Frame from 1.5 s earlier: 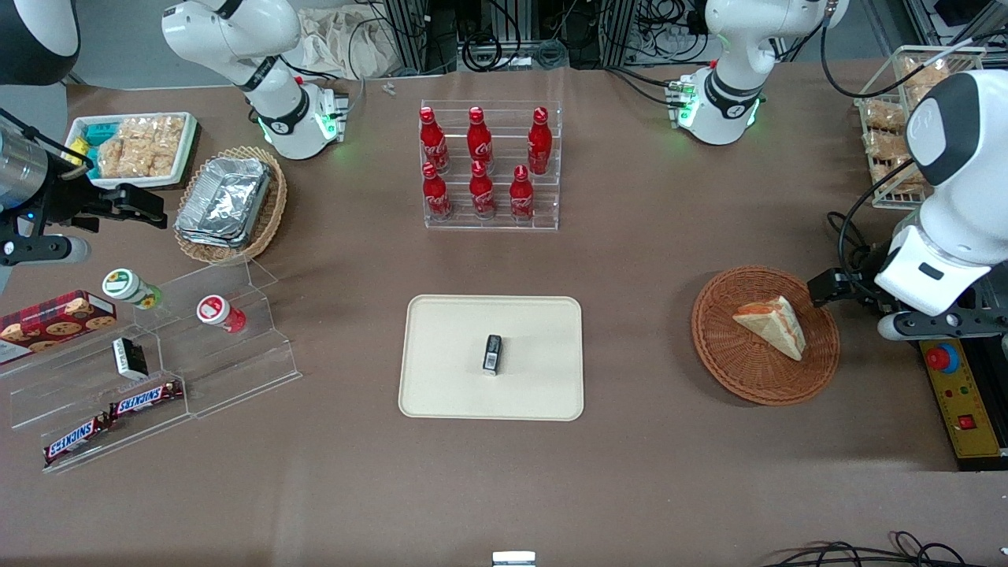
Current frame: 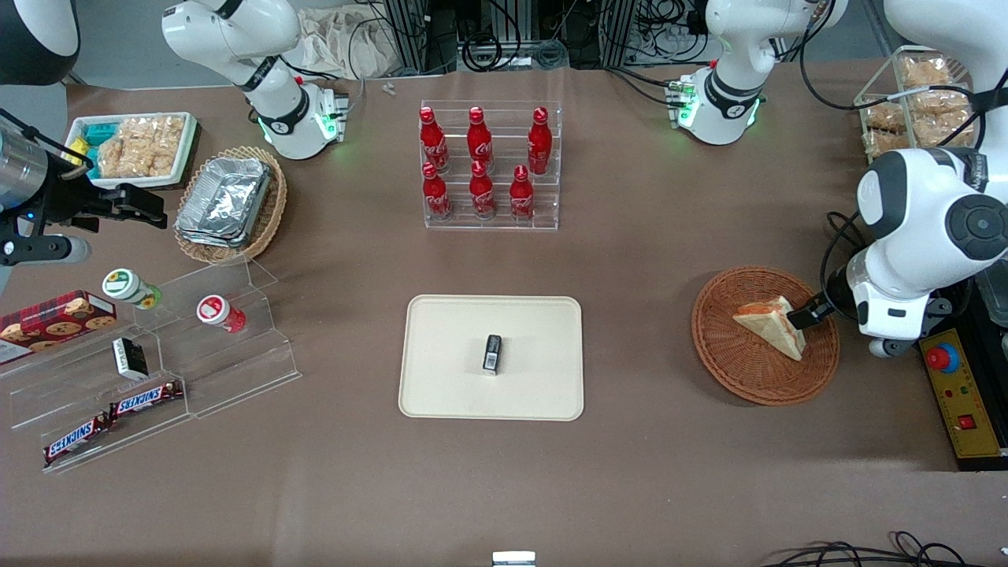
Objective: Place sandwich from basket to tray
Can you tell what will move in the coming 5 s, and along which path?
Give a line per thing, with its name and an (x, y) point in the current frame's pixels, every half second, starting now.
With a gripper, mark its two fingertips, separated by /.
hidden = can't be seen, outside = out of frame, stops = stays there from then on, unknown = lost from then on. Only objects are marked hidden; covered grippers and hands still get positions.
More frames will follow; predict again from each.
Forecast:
triangular sandwich: (772, 326) (772, 326) (772, 326) (772, 326) (772, 326) (772, 326) (772, 326) (789, 329) (815, 321) (726, 327) (634, 346)
gripper: (799, 326)/(835, 297) (786, 324)/(816, 296) (785, 325)/(812, 296) (783, 326)/(810, 299) (787, 330)/(812, 299) (773, 331)/(797, 301) (768, 332)/(786, 310) (781, 331)/(792, 320) (827, 314)/(837, 309) (692, 312)/(704, 313) (575, 342)/(585, 343)

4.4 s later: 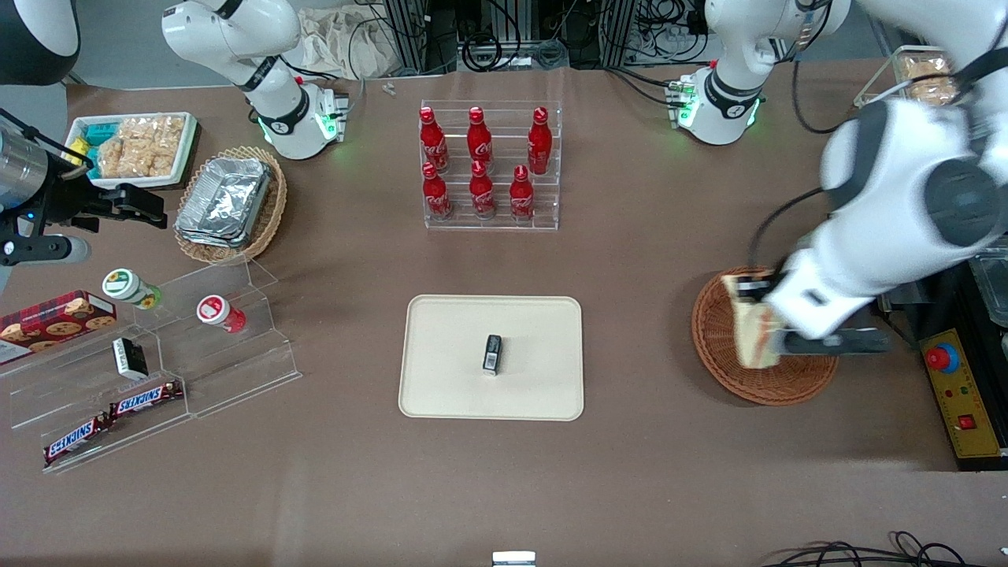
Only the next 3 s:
triangular sandwich: (753, 321) (661, 341) (568, 360) (556, 359) hidden hidden (556, 359)
gripper: (748, 309)/(760, 309) (594, 340)/(605, 341) (565, 352)/(574, 353) (554, 351)/(567, 353) (541, 355)/(584, 360) (607, 333)/(659, 333) (723, 271)/(778, 261)

